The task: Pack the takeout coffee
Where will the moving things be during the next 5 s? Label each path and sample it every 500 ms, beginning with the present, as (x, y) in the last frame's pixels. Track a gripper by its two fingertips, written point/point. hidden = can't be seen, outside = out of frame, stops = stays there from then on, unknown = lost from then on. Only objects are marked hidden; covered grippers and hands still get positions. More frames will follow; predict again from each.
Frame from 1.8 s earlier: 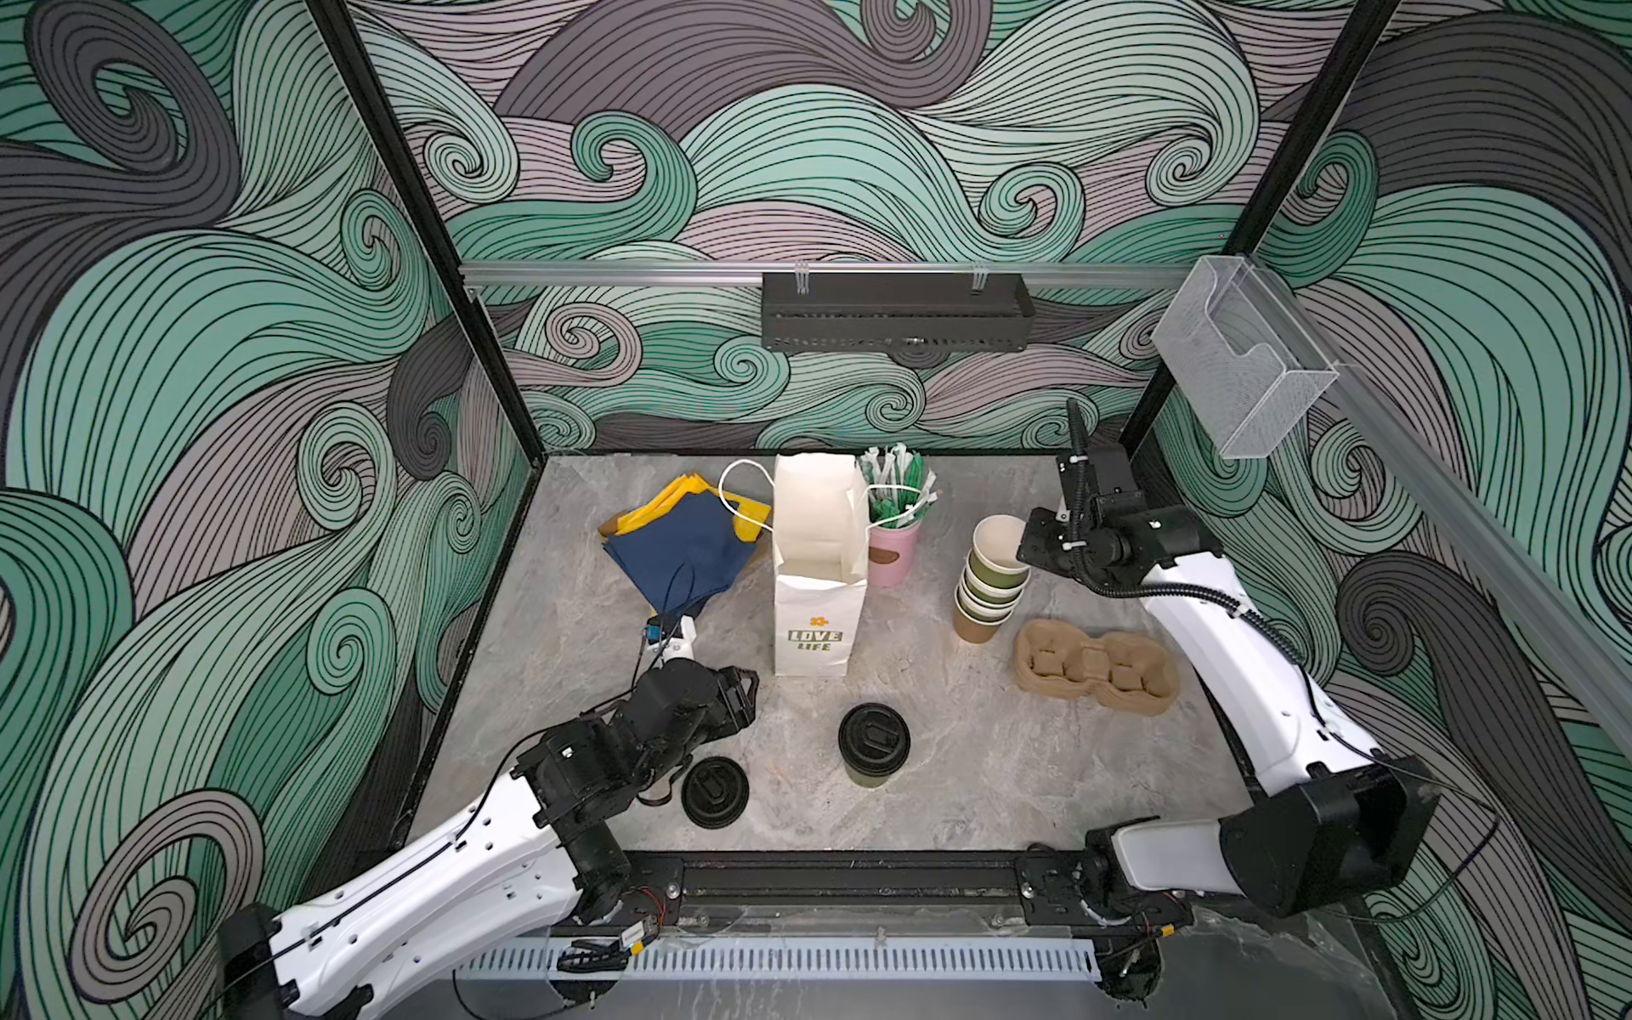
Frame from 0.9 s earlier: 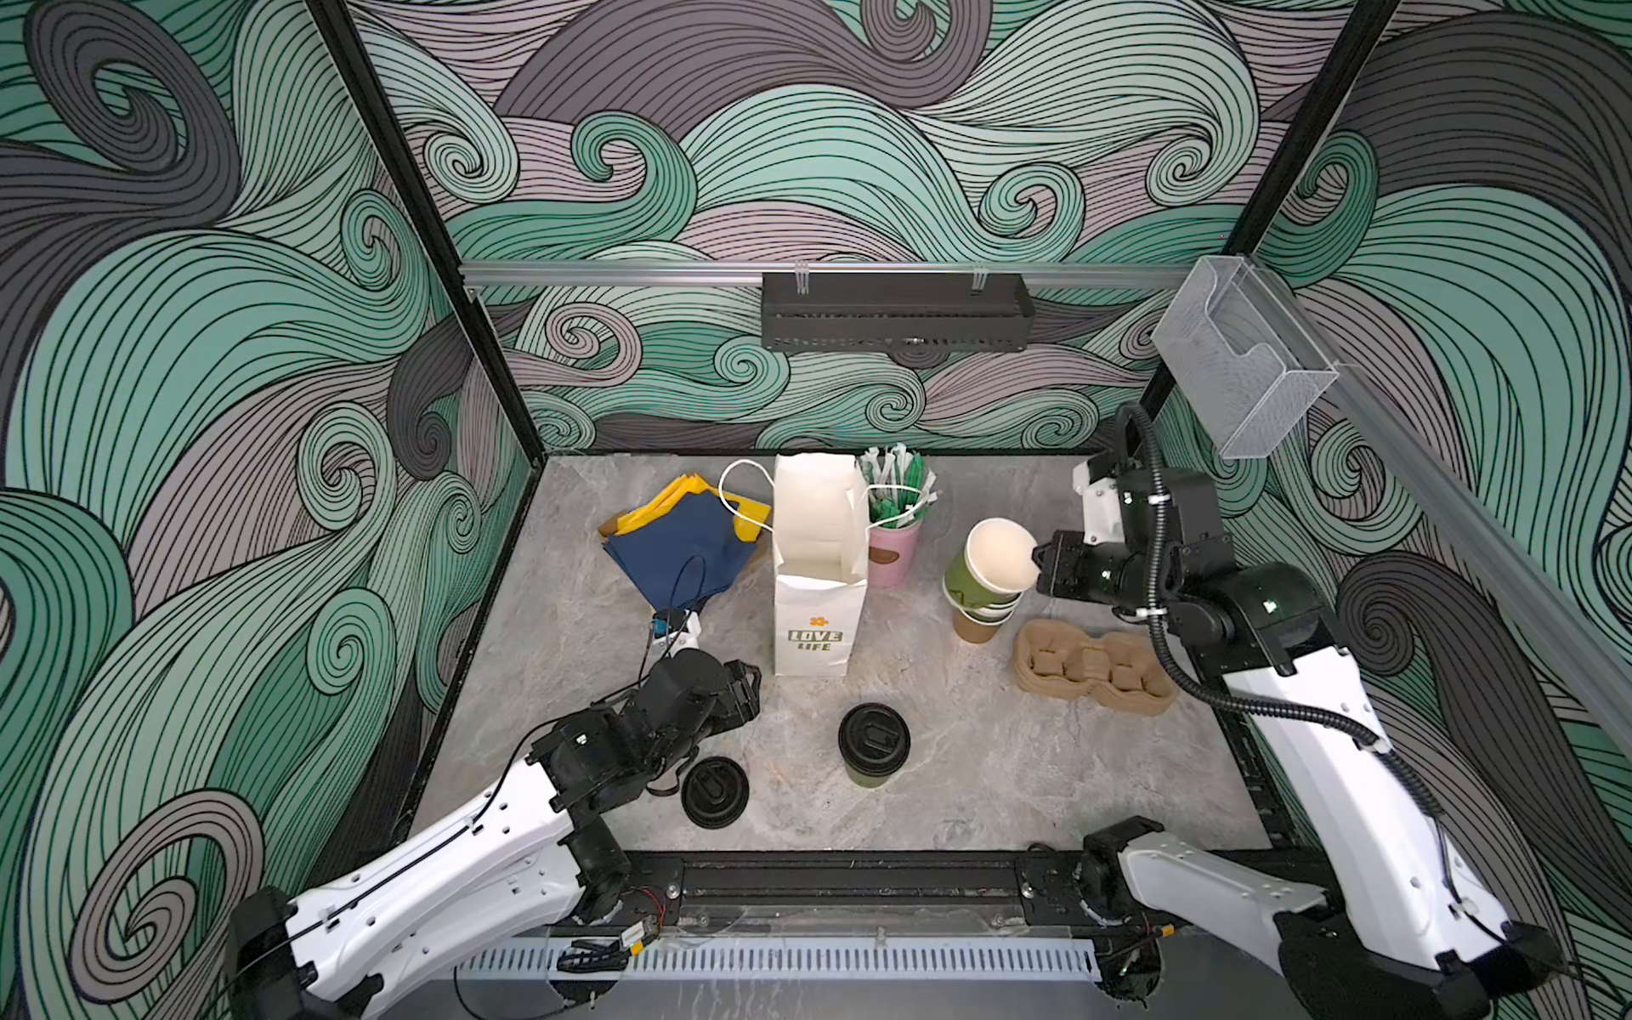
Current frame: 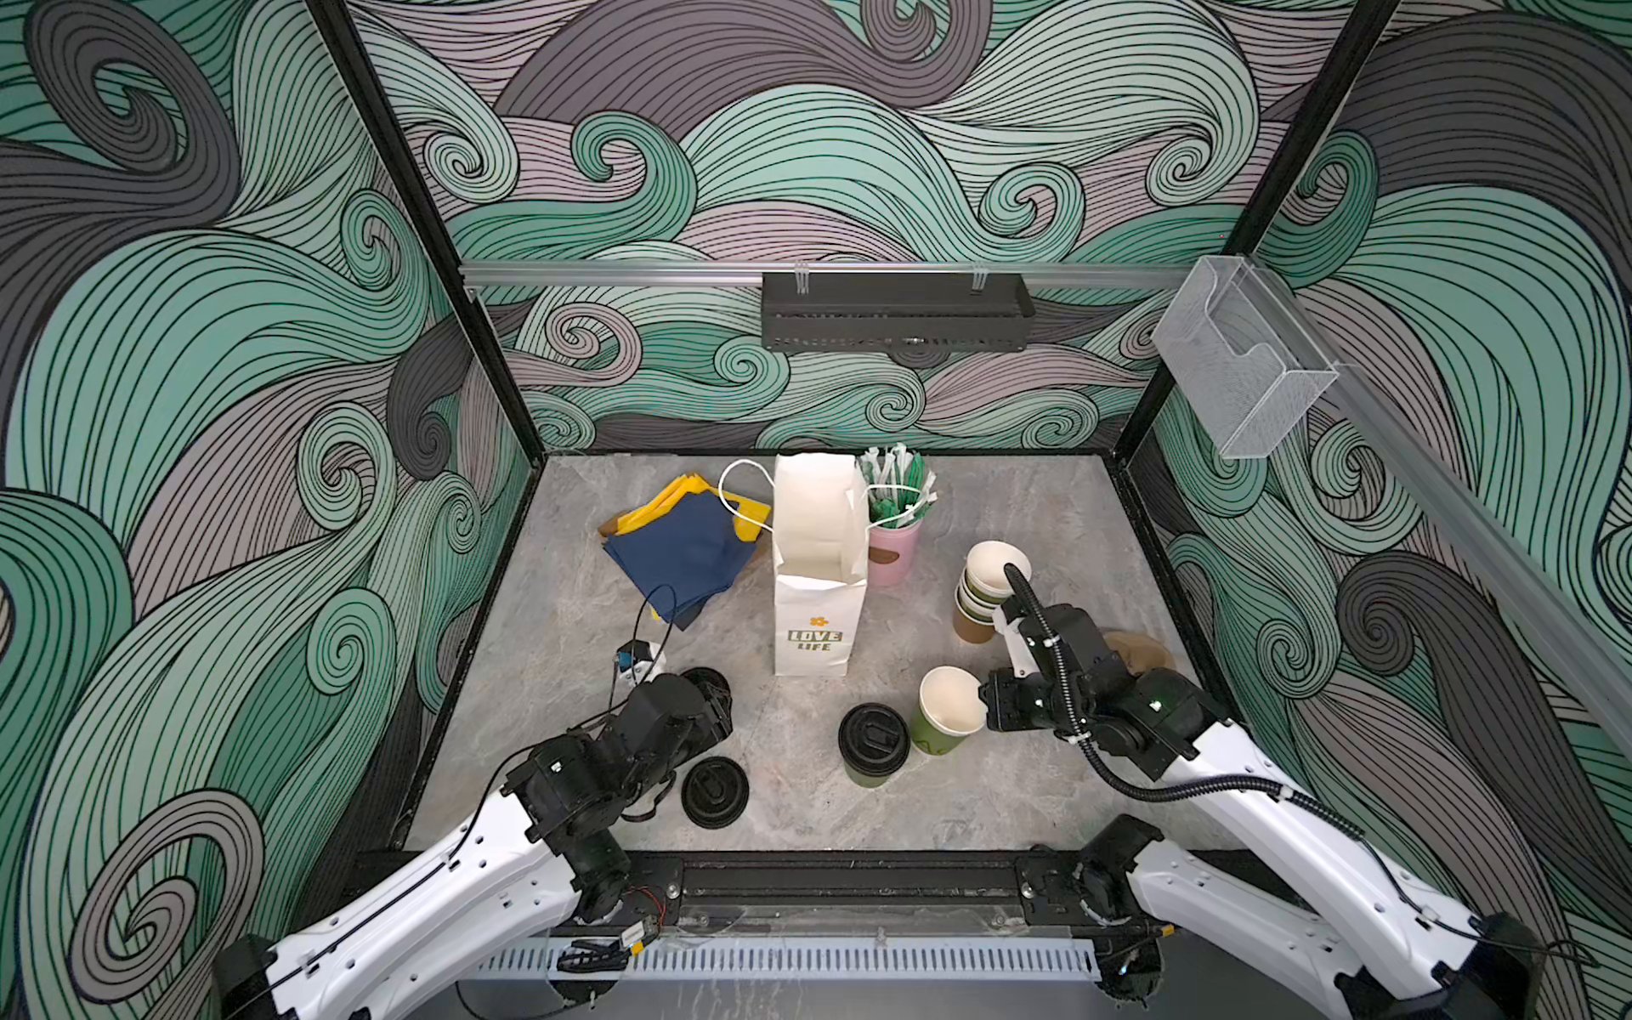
robot's left gripper: (692, 718)/(729, 697) (687, 724)/(724, 702) (684, 733)/(723, 711) (671, 759)/(718, 737) (593, 686)/(639, 653) (508, 679)/(552, 635) (479, 719)/(523, 670) (479, 728)/(523, 678) stops
robot's right gripper: (980, 694)/(981, 694) (990, 688)/(991, 688) (990, 691)/(1009, 691) (967, 658)/(995, 654) (819, 750)/(837, 719) (735, 789)/(758, 758) (717, 798)/(753, 757) (691, 802)/(734, 754) (697, 809)/(736, 762) stops

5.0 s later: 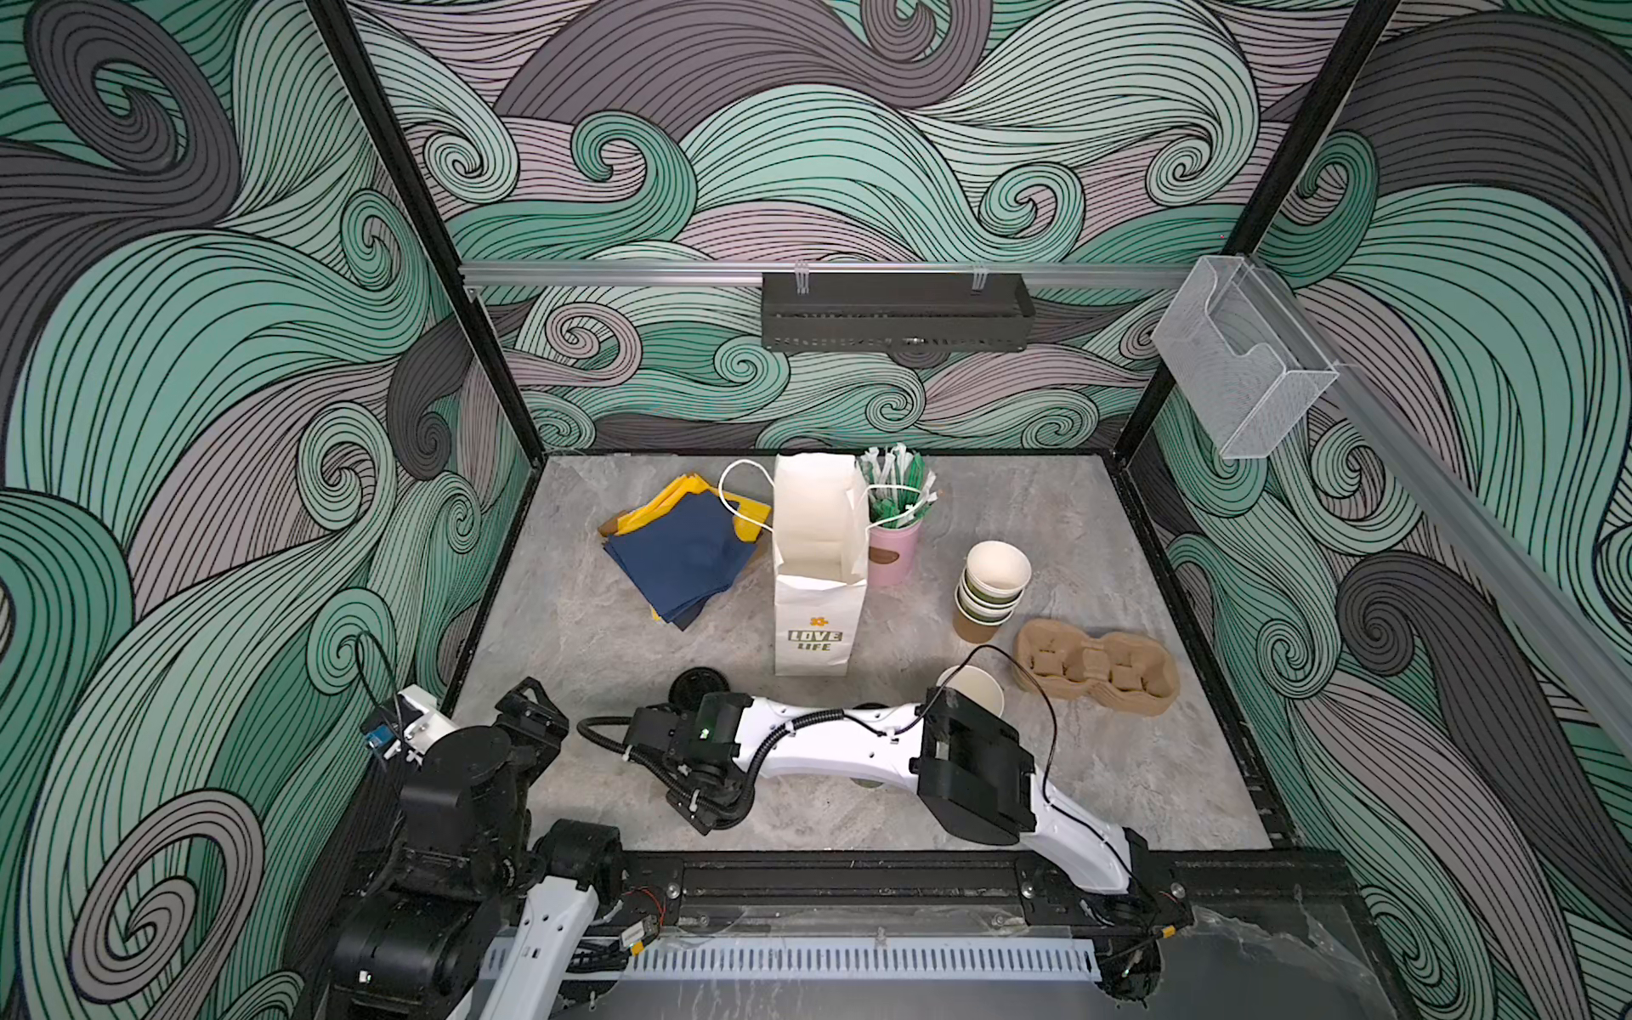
black cup lid: (719, 793) (724, 796) (750, 803) (898, 771) (1009, 742) (997, 719) (973, 700) stops
robot's left gripper: (491, 728)/(534, 679) (494, 727)/(537, 678) (550, 698)/(592, 658) (585, 679)/(625, 643) (597, 677)/(636, 644) stops
robot's right gripper: (700, 810)/(734, 768) (704, 809)/(737, 767) (733, 803)/(768, 752) (870, 789)/(911, 745) (989, 733)/(1041, 717) (954, 712)/(1002, 700) (950, 698)/(996, 685) stops

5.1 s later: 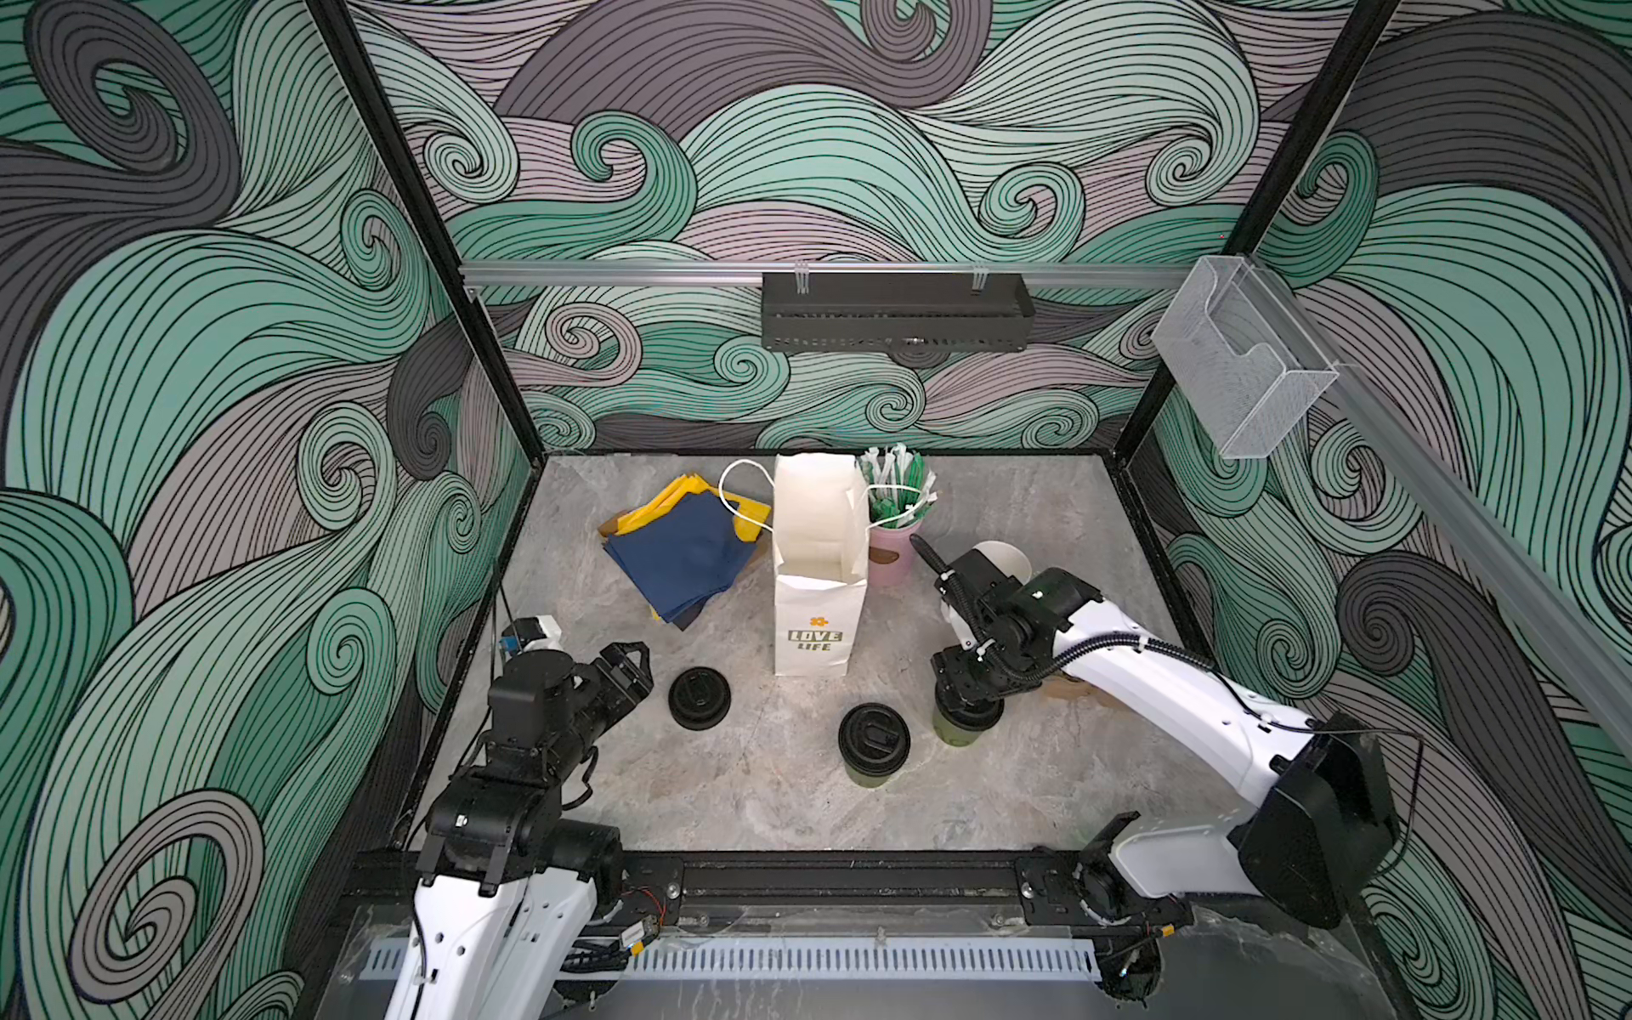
robot's left gripper: (605, 679)/(644, 646) (608, 679)/(647, 646) (613, 677)/(651, 645) (651, 666)/(684, 644) (676, 663)/(707, 650) (824, 666)/(861, 683) (932, 676)/(964, 686) (944, 678)/(967, 684) stops
robot's right gripper: (943, 698)/(991, 686) (946, 698)/(993, 685) (946, 698)/(993, 686) (949, 699)/(1001, 687) (953, 694)/(1009, 682) (1018, 685)/(1068, 691) (1026, 715)/(1059, 724) (1006, 715)/(1036, 727) (995, 713)/(1015, 721) stops

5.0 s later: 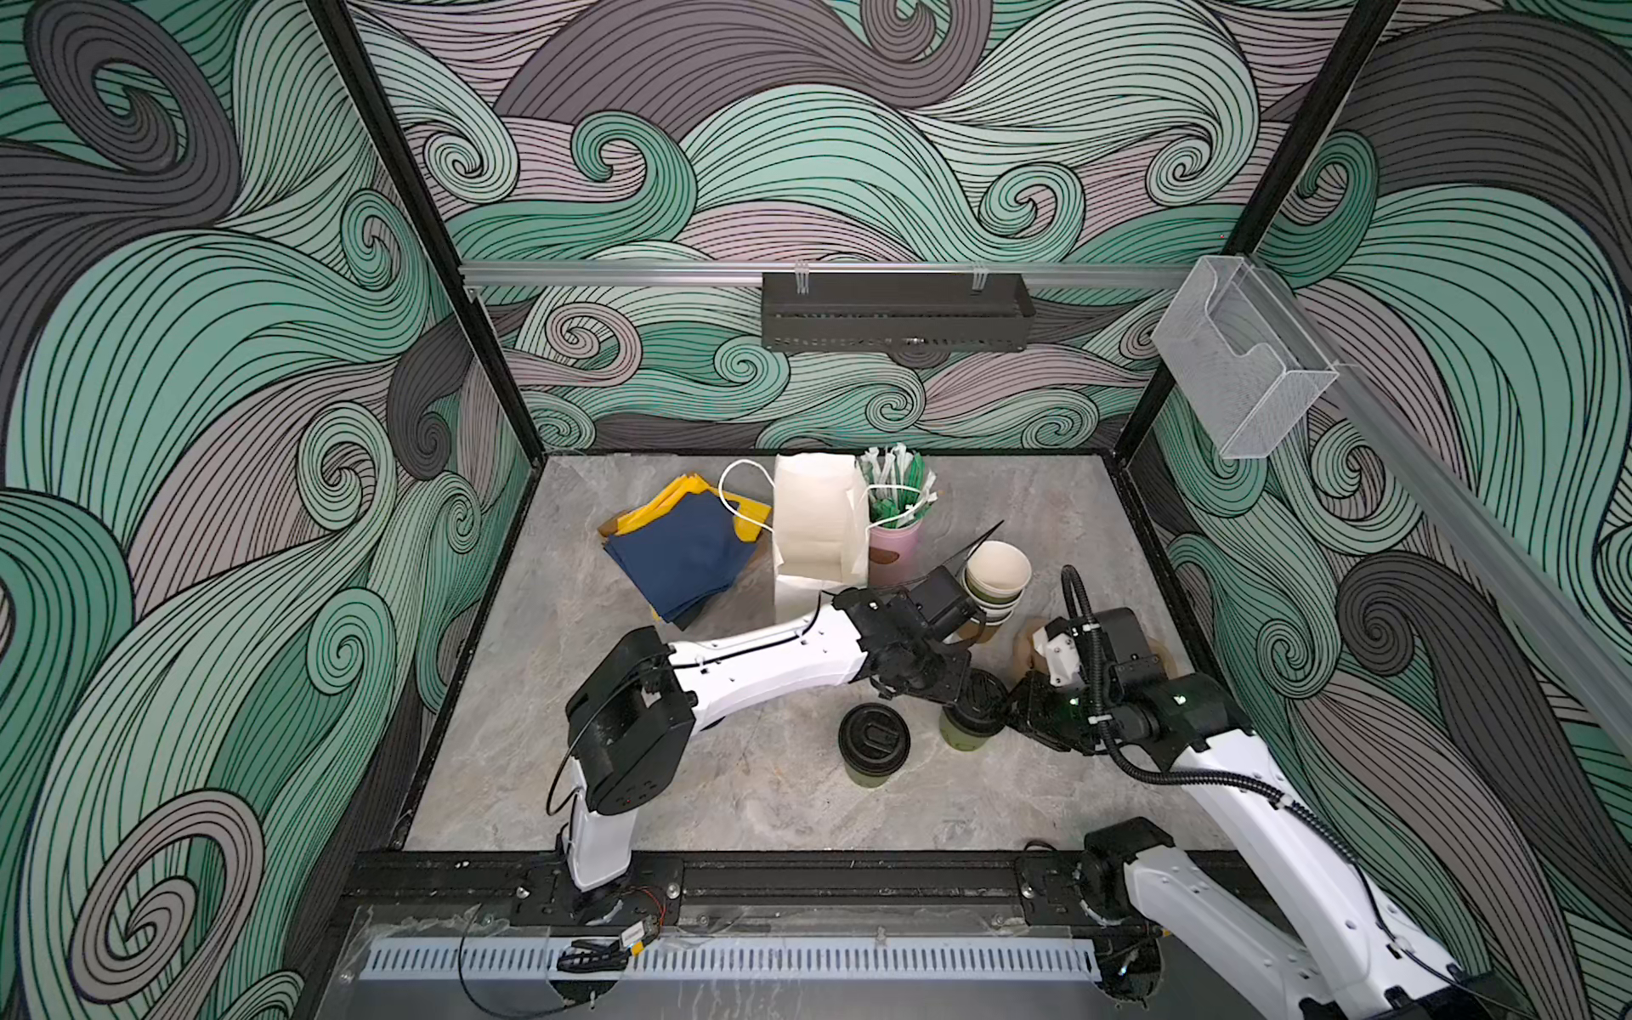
robot's right gripper: (992, 715)/(1006, 722) (991, 714)/(1012, 725) (976, 730)/(1003, 739) (982, 734)/(1007, 744) (980, 732)/(1005, 743) (1019, 690)/(1036, 699) (1017, 689)/(1025, 696) (1008, 687)/(1012, 691) (1008, 691)/(1013, 696) (1021, 669)/(1037, 682) (1037, 660)/(1059, 673)

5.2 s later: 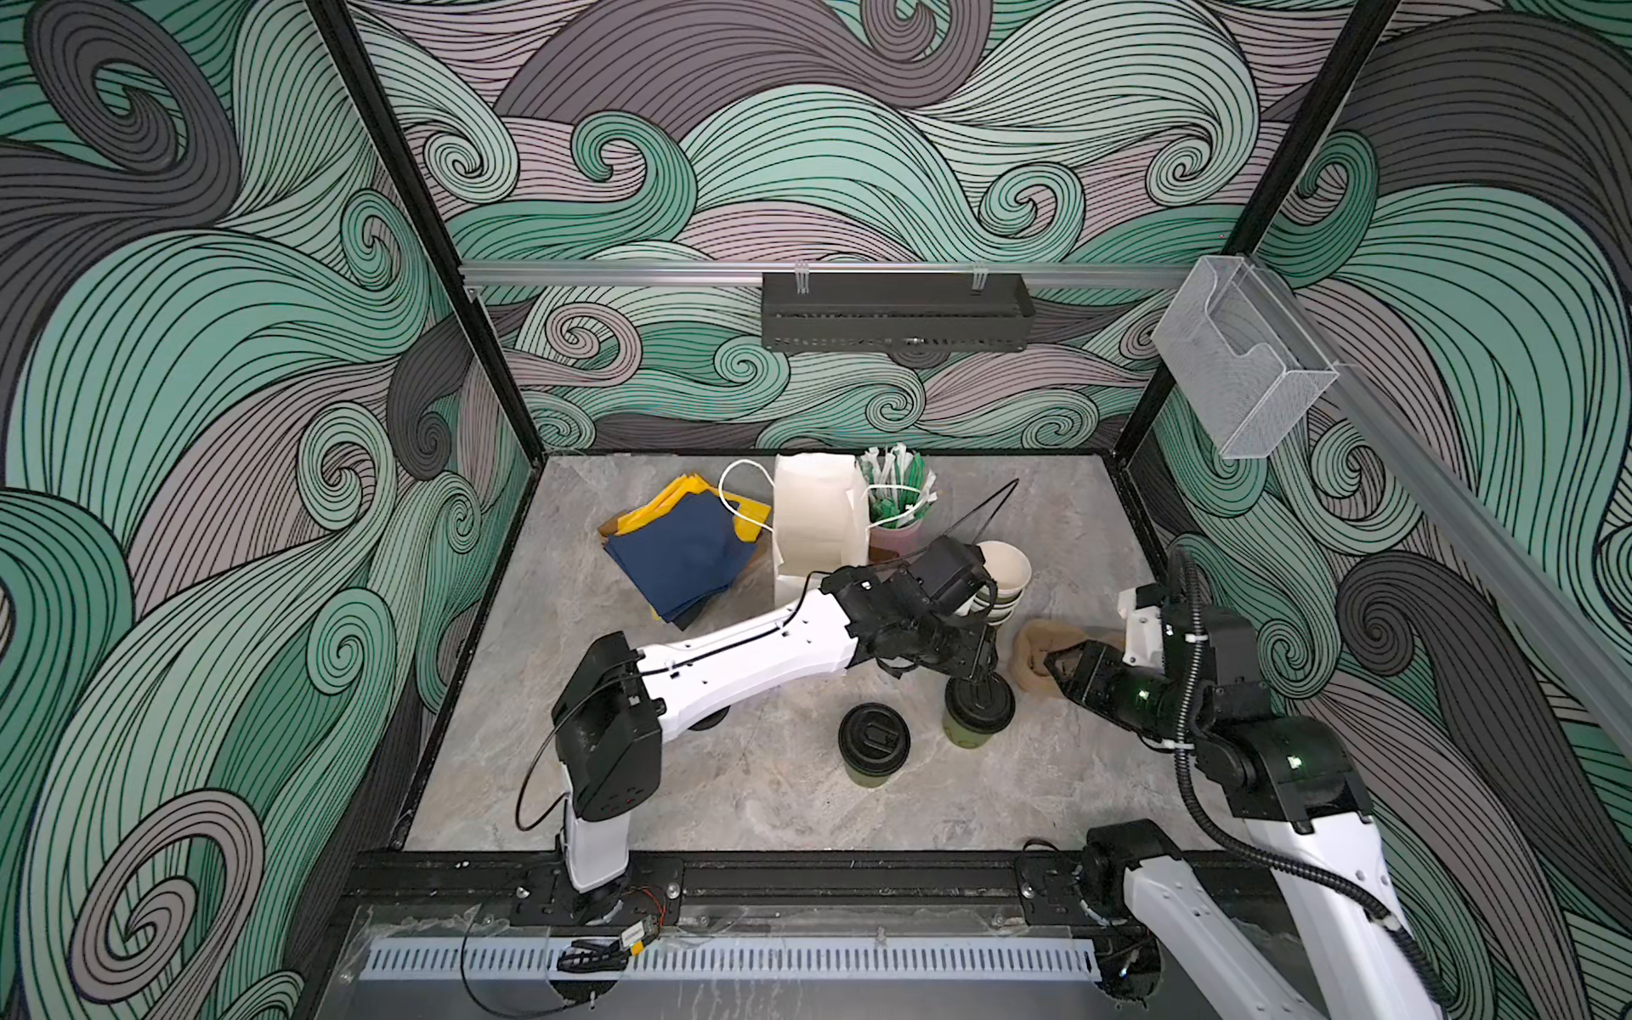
robot's left gripper: (960, 653)/(997, 665) (865, 512)/(910, 523) (651, 504)/(697, 481) (669, 516)/(712, 491) (592, 544)/(629, 503) (605, 512)/(637, 472) (634, 498)/(662, 461) stops
robot's right gripper: (1045, 659)/(1069, 672) (1042, 616)/(1071, 627) (1006, 553)/(1034, 561) (989, 533)/(1015, 546) (978, 482)/(1005, 496) (1078, 576)/(1108, 598) (1102, 656)/(1118, 692) (1102, 644)/(1107, 677) stops

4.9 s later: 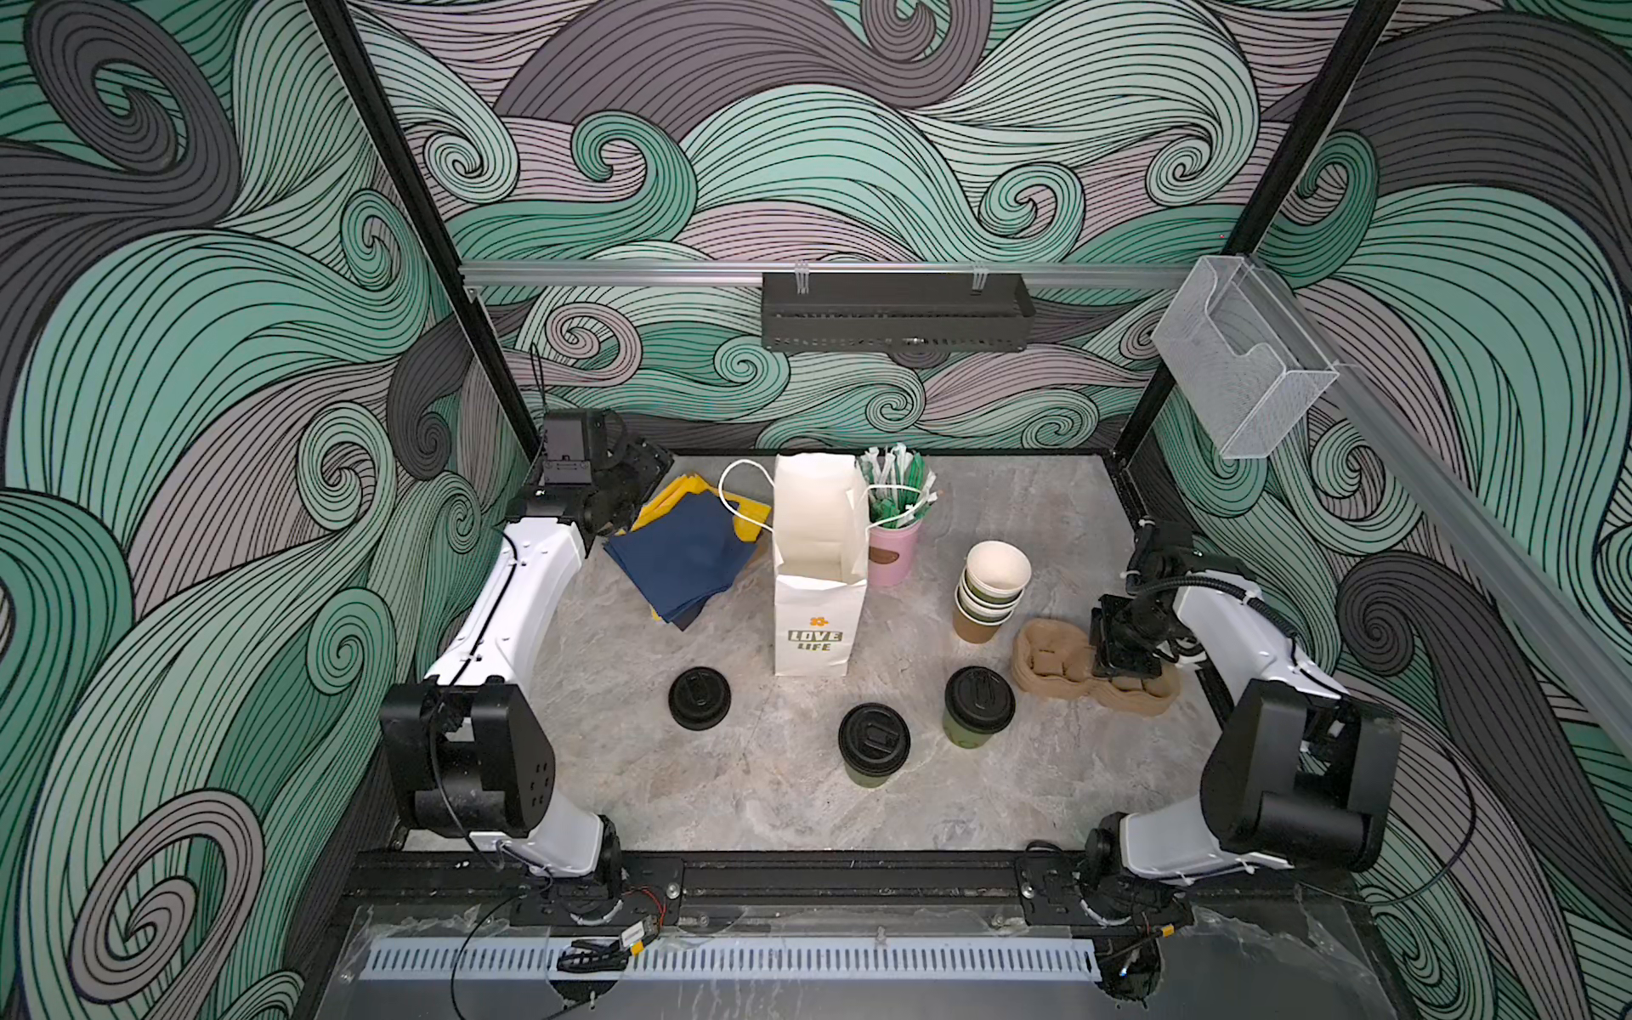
robot's left gripper: (644, 489)/(669, 451) (644, 490)/(669, 451) (646, 490)/(671, 452) (647, 489)/(671, 451) (646, 487)/(671, 449) (647, 488)/(672, 449) (648, 488)/(673, 450) (649, 488)/(674, 450) (653, 487)/(680, 451) (696, 477)/(728, 449) (700, 484)/(734, 458)
robot's right gripper: (1094, 647)/(1096, 674) (1091, 648)/(1093, 672) (1099, 629)/(1105, 650) (1090, 643)/(1101, 676) (1096, 642)/(1102, 670) (1091, 648)/(1096, 674) (1093, 653)/(1096, 671) (1099, 650)/(1104, 668) (1105, 643)/(1112, 661) (1117, 635)/(1126, 654) (1105, 630)/(1119, 647)

